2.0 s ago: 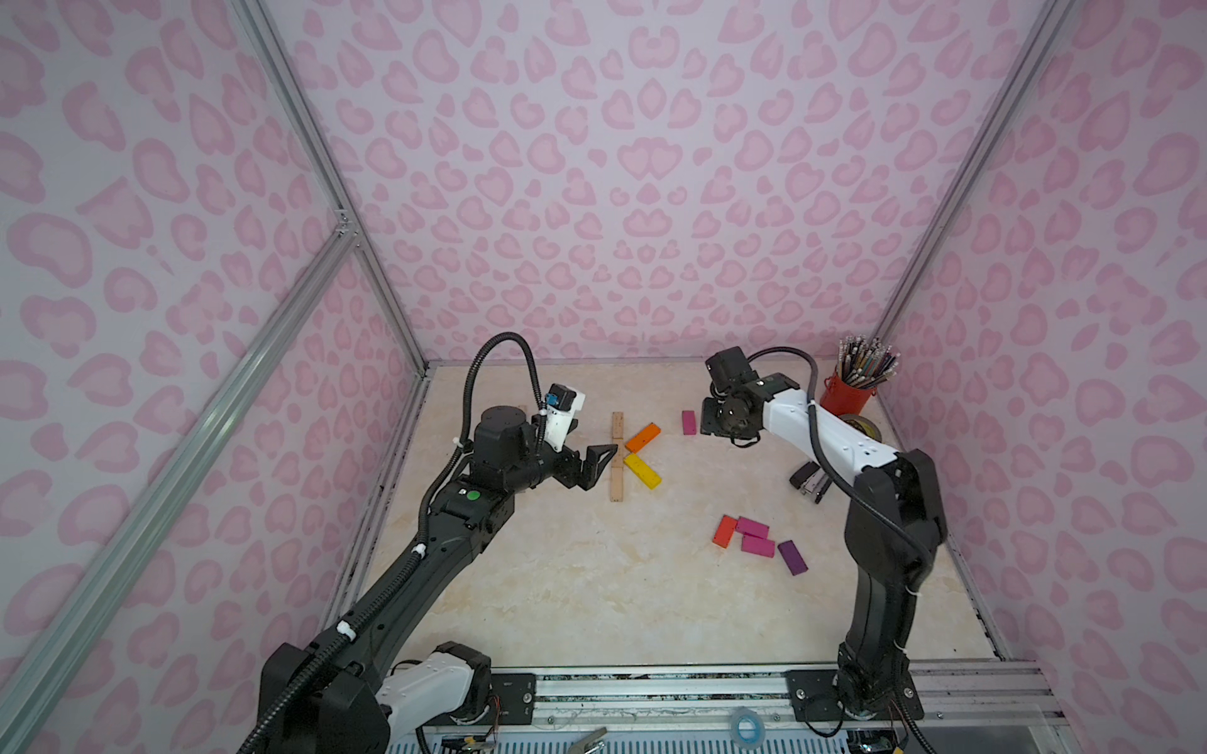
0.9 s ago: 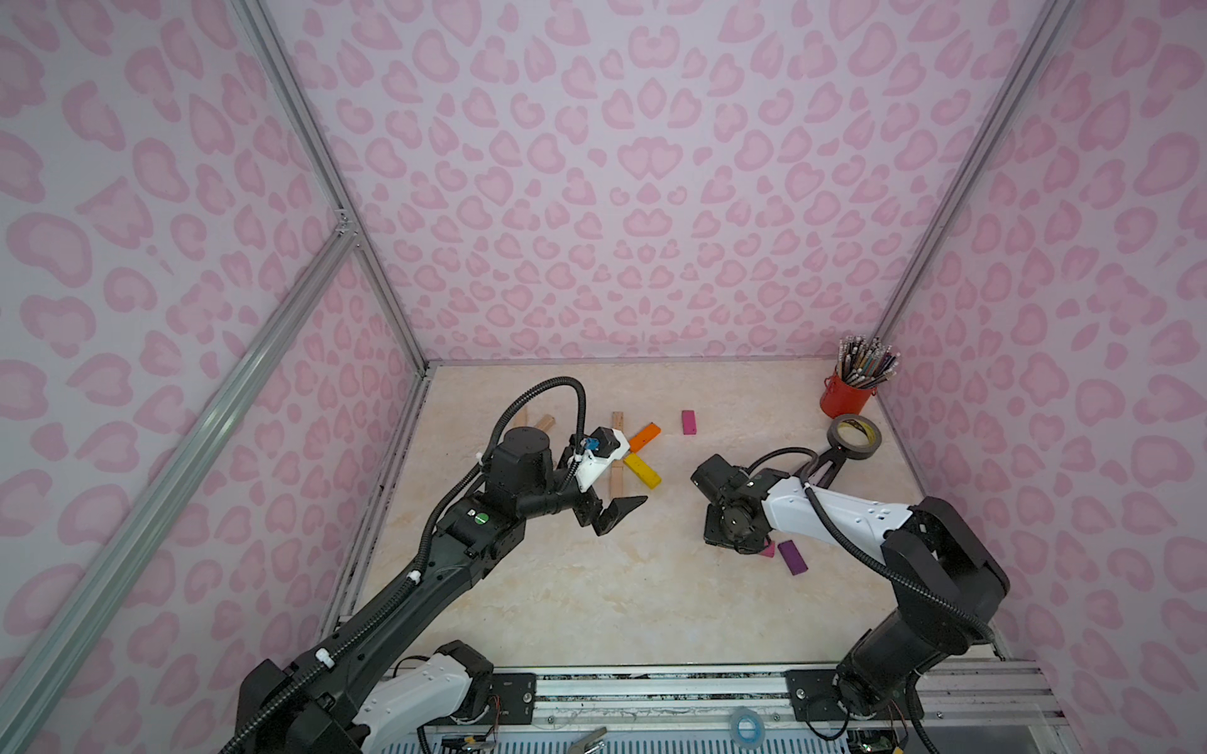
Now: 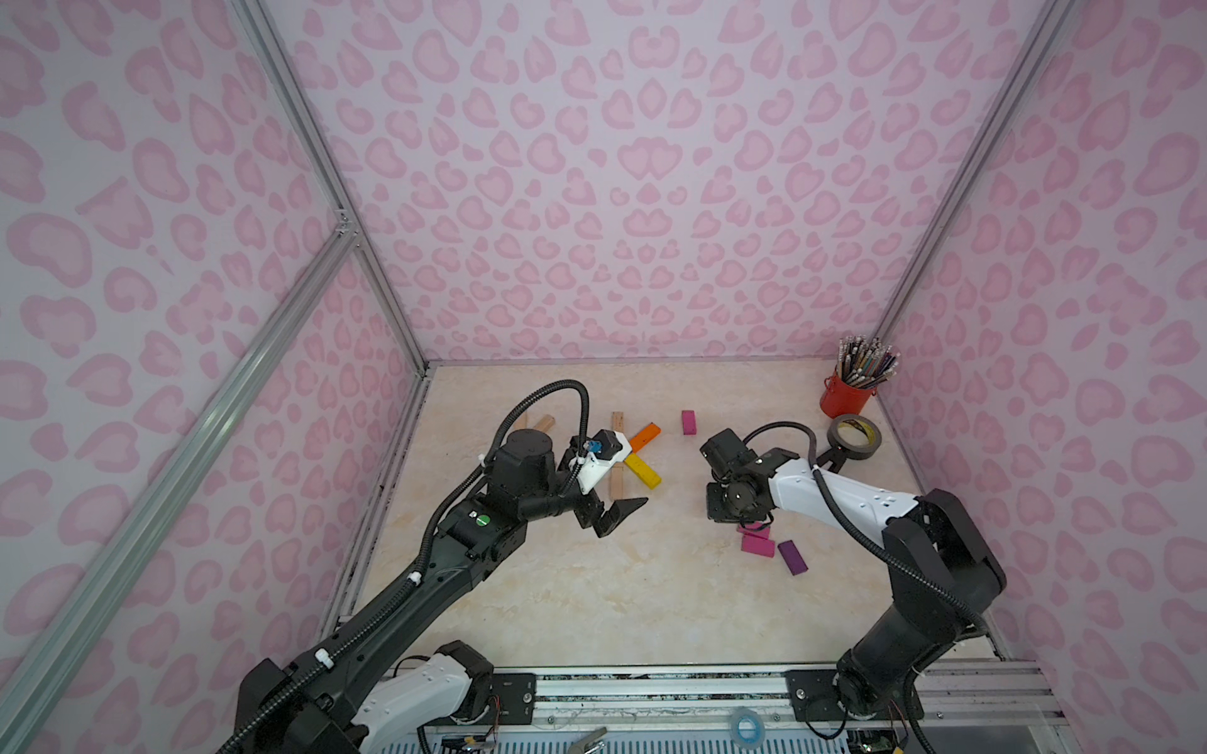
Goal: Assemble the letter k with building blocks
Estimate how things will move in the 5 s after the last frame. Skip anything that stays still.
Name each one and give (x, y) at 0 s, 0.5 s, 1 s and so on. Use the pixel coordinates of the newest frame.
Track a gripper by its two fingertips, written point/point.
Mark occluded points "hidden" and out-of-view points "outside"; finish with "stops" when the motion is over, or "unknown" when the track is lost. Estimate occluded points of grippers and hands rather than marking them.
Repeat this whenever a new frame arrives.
robot's right gripper: (718, 513)/(731, 513) (702, 478)/(714, 477) (693, 472)/(705, 473) (688, 467)/(704, 467) (688, 455)/(705, 456) (687, 456)/(702, 457) (695, 455)/(706, 457) (693, 449)/(711, 451) (687, 452)/(706, 453) stops

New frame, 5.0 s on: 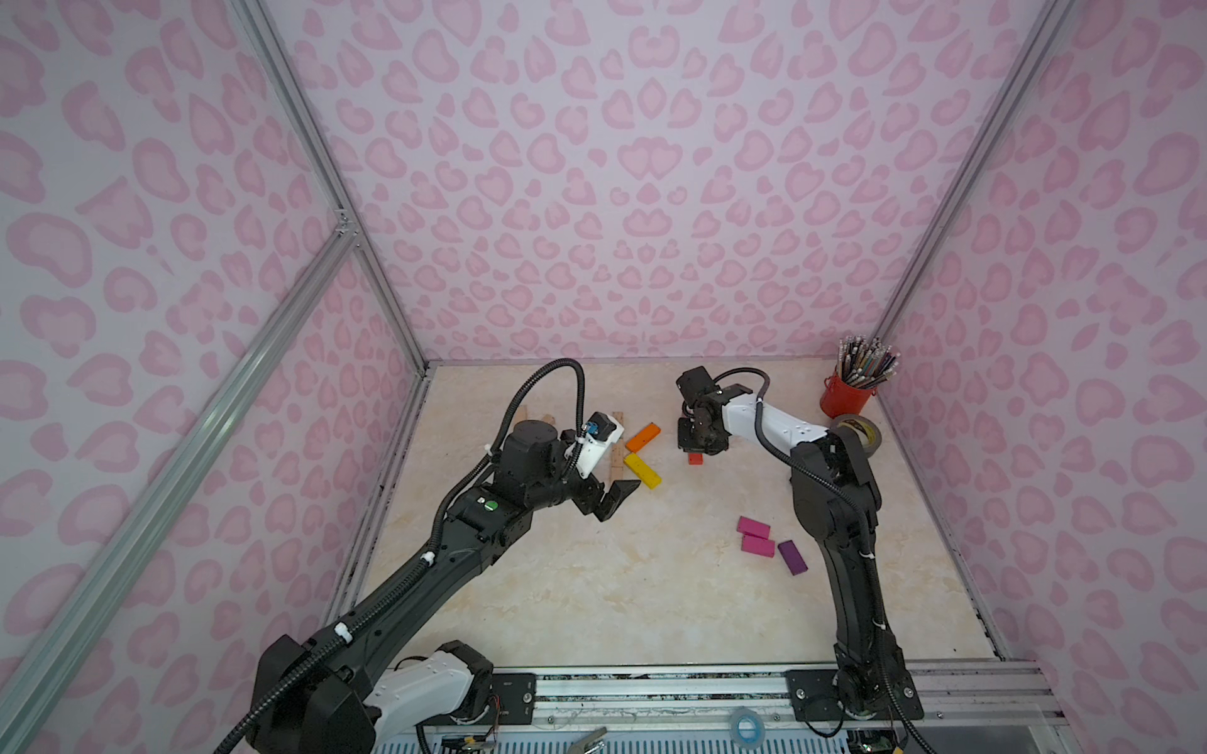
magenta block: (752, 526) (752, 526) (752, 526) (752, 526) (752, 526) (752, 526) (752, 526) (752, 526) (757, 526) (750, 511) (719, 491)
robot's right gripper: (688, 447)/(700, 447) (686, 444)/(699, 445) (684, 441)/(697, 442) (683, 439)/(696, 441) (682, 432)/(701, 434) (710, 444)/(740, 441) (737, 525)/(777, 513) (738, 534)/(772, 524) (746, 531)/(771, 525) (750, 516)/(761, 515) (709, 487)/(720, 487)

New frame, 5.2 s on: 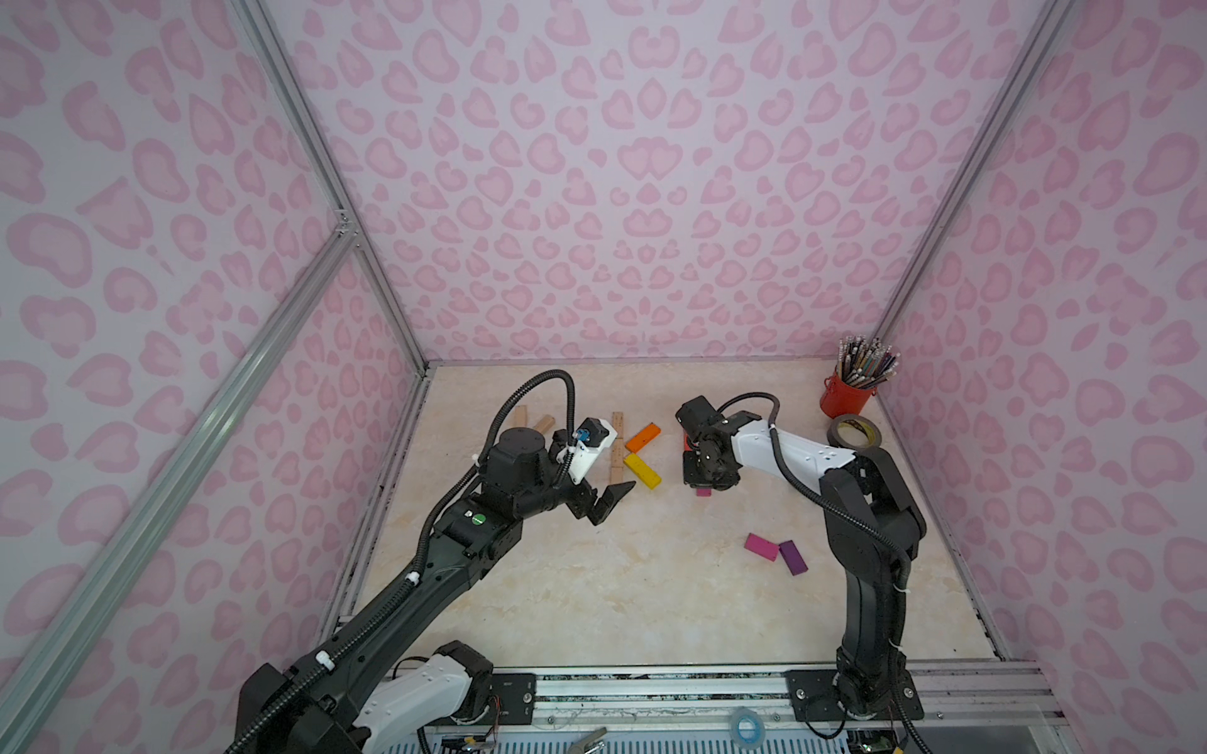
robot's left gripper: (599, 441)/(633, 483) (599, 441)/(633, 484) (599, 442)/(633, 484) (600, 442)/(634, 484) (600, 443)/(634, 484) (600, 443)/(634, 485) (600, 443)/(634, 485) (600, 443)/(634, 485) (600, 443)/(634, 485) (603, 443)/(635, 486) (618, 456)/(645, 508)
robot's right gripper: (697, 482)/(708, 482) (687, 474)/(698, 475) (683, 474)/(697, 474) (685, 470)/(700, 471) (686, 468)/(699, 469) (684, 466)/(698, 467) (685, 465)/(698, 466) (685, 464)/(699, 465) (682, 461)/(699, 462) (710, 476)/(745, 463) (763, 538)/(784, 509)

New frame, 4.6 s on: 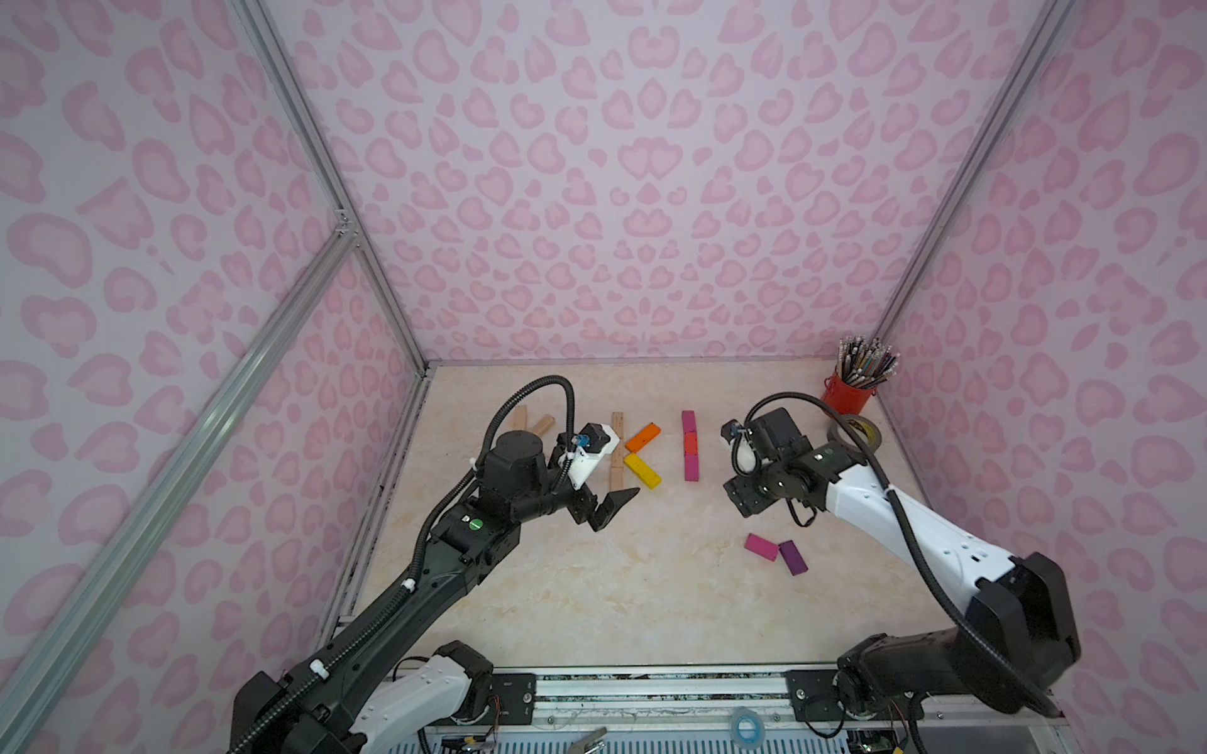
magenta block: (760, 547) (760, 547) (760, 547) (759, 540) (753, 508) (741, 458) (724, 446) (720, 441) stops
robot's left gripper: (606, 445)/(637, 490) (623, 459)/(648, 513) (623, 461)/(648, 515) (622, 461)/(647, 514) (618, 460)/(644, 512) (612, 458)/(641, 509) (597, 445)/(632, 487) stops
robot's right gripper: (729, 497)/(761, 475) (763, 549)/(780, 522) (760, 557)/(774, 535) (759, 555)/(765, 545) (748, 497)/(759, 493) (733, 451)/(743, 458) (719, 441)/(727, 449) (715, 437)/(722, 446) (712, 432)/(723, 445) stops

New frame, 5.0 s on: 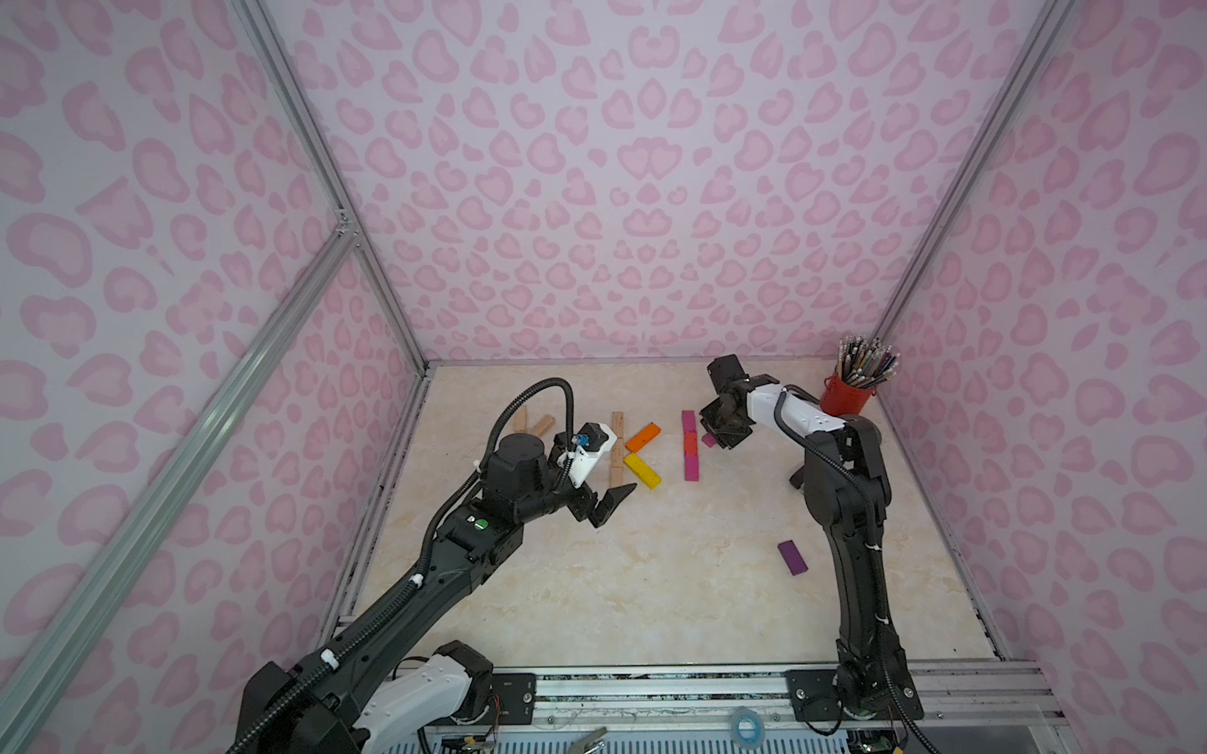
robot's right gripper: (707, 431)/(717, 442) (703, 429)/(714, 440) (702, 430)/(712, 440) (702, 430)/(712, 441) (703, 424)/(723, 444) (760, 437)/(792, 445) (792, 520)/(822, 508) (781, 538)/(804, 522) (785, 562)/(803, 547) (792, 563)/(800, 556) (759, 510)/(765, 500)

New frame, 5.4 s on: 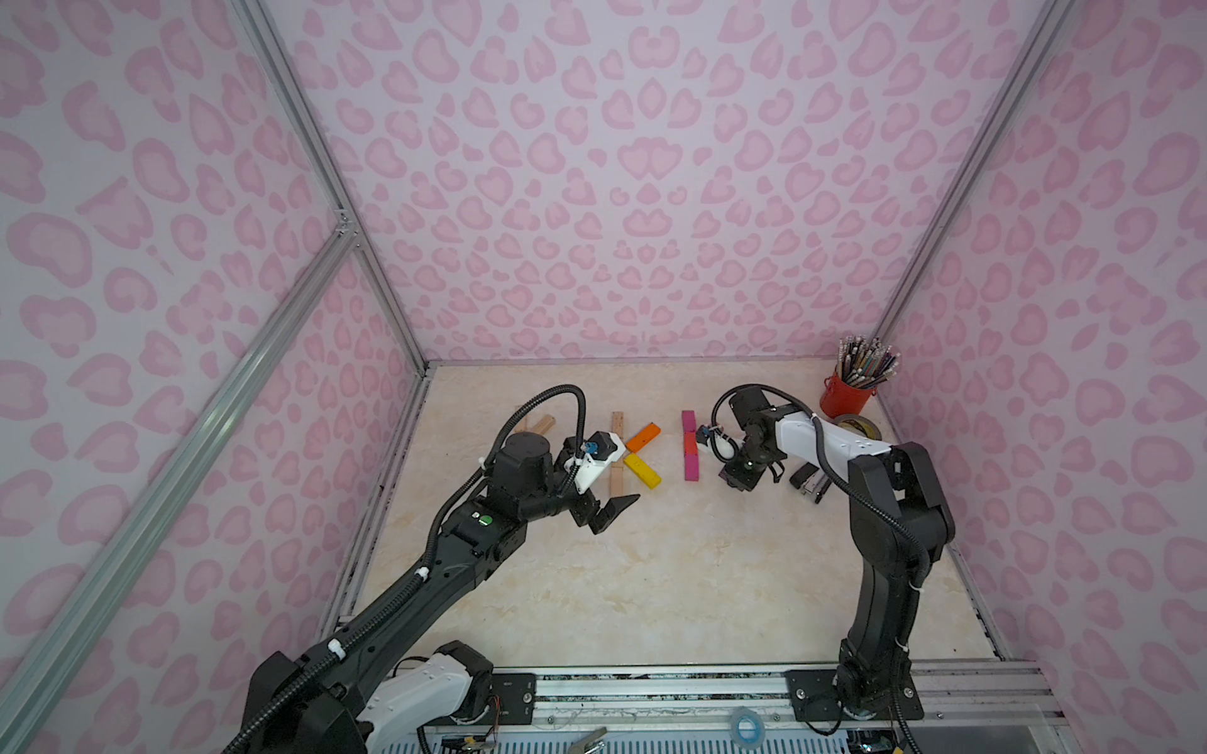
robot's right gripper: (730, 485)/(736, 476) (722, 480)/(730, 469) (728, 481)/(738, 471) (728, 478)/(735, 470) (724, 471)/(732, 464) (718, 467)/(725, 460) (715, 466)/(722, 459) (713, 464)/(721, 457) (712, 464)/(720, 456) (710, 464)/(720, 454) (711, 450)/(732, 435)

